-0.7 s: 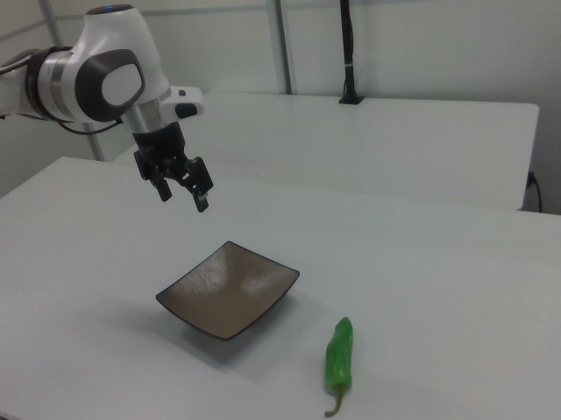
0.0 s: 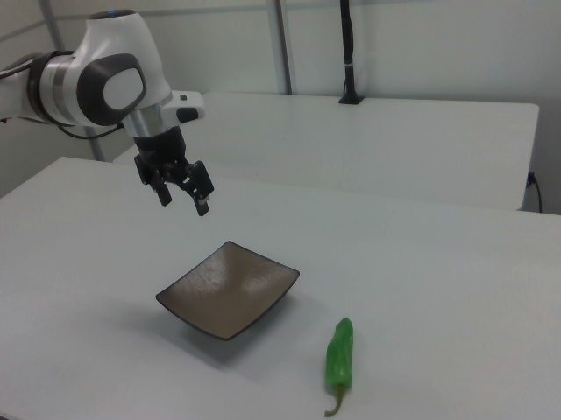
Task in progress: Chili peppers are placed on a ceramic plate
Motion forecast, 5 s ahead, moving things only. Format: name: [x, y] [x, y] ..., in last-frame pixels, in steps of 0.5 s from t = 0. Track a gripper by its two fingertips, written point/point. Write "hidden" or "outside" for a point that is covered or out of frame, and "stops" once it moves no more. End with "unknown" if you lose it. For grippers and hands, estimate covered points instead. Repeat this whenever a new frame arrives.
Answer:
green chili pepper: [339, 361] [339, 361] [339, 361] [339, 361] [339, 361] [338, 359] [337, 355] [336, 350] [305, 313] [269, 283] [250, 284]
gripper: [204, 213]/[170, 204] [214, 216]/[175, 212] [255, 227]/[211, 225] [305, 250]/[259, 250] [339, 299]/[292, 300] [356, 331]/[306, 334] [360, 354]/[314, 358] [349, 362]/[332, 363] [323, 298]/[306, 297] [266, 266]/[249, 263] [261, 253]/[222, 241]

